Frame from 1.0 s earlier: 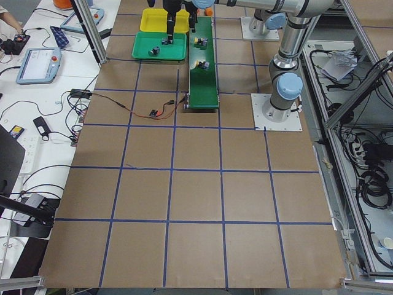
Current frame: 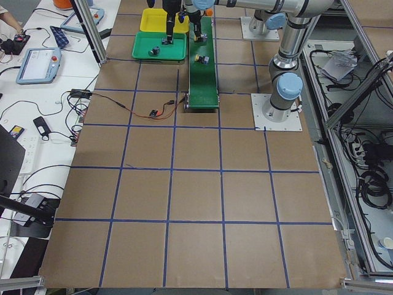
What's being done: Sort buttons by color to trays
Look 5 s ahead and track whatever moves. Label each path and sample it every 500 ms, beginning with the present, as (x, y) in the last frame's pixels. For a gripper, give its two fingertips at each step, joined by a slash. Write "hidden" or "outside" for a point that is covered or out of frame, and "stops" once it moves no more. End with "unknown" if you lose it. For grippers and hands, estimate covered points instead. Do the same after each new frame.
yellow push button: (202, 59) (202, 57) (202, 55) (201, 53) (201, 51) (201, 49) (201, 47) (201, 45) (201, 43) (201, 41) (201, 39)
robot's right gripper: (200, 41)/(201, 37) (197, 33)/(197, 30) (181, 11)/(181, 9) (171, 11)/(172, 8) (171, 11)/(172, 3) (183, 1)/outside (192, 12)/(193, 6) (195, 27)/(198, 19) (200, 34)/(204, 27) (199, 40)/(203, 32) (200, 43)/(204, 35)

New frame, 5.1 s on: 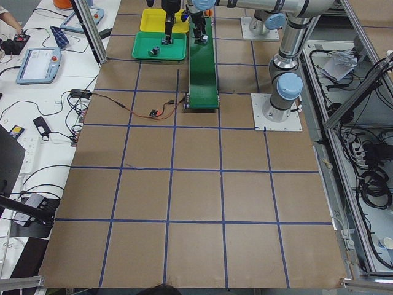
yellow push button: (201, 39) (193, 31) (185, 24) (178, 17) (174, 21) (170, 25) stops
robot's right gripper: (200, 43)/(204, 35) (203, 43)/(205, 39) (193, 31)/(195, 27) (175, 20)/(176, 17) (169, 24)/(170, 20) (169, 25)/(171, 19) (175, 13)/(178, 5) outside outside outside outside

